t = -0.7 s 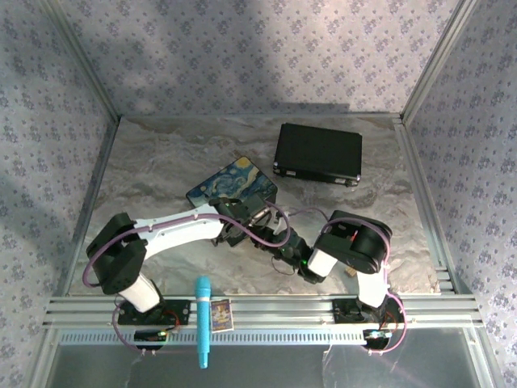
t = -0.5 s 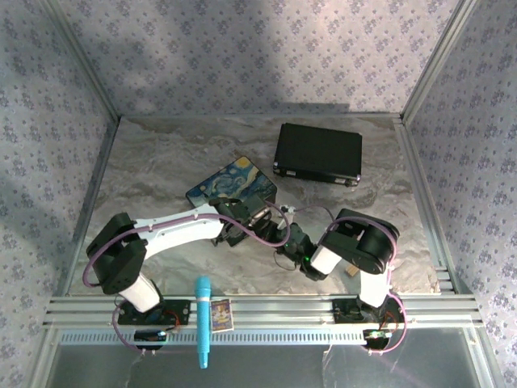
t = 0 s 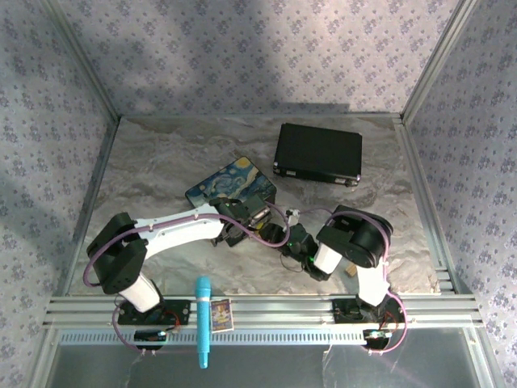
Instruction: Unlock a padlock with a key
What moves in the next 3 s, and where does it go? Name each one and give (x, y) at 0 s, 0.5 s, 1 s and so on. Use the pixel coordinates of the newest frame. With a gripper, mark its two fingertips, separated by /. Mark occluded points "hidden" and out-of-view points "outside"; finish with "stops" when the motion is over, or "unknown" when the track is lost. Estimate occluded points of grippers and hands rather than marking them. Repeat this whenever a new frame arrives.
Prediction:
Starry Night painted box: (231, 194) (227, 193) (223, 191) (220, 190) stops
robot's left gripper: (221, 214)/(234, 229) (212, 206)/(232, 226) (203, 203)/(228, 216) (186, 201)/(213, 210) (167, 190)/(201, 187) (121, 204)/(148, 189) (126, 199)/(152, 186)
robot's right gripper: (260, 225)/(261, 226) (266, 230)/(267, 231) (288, 230)/(292, 231) (297, 234)/(309, 235) (306, 194)/(335, 192) (365, 190)/(393, 198) (357, 187)/(384, 192)

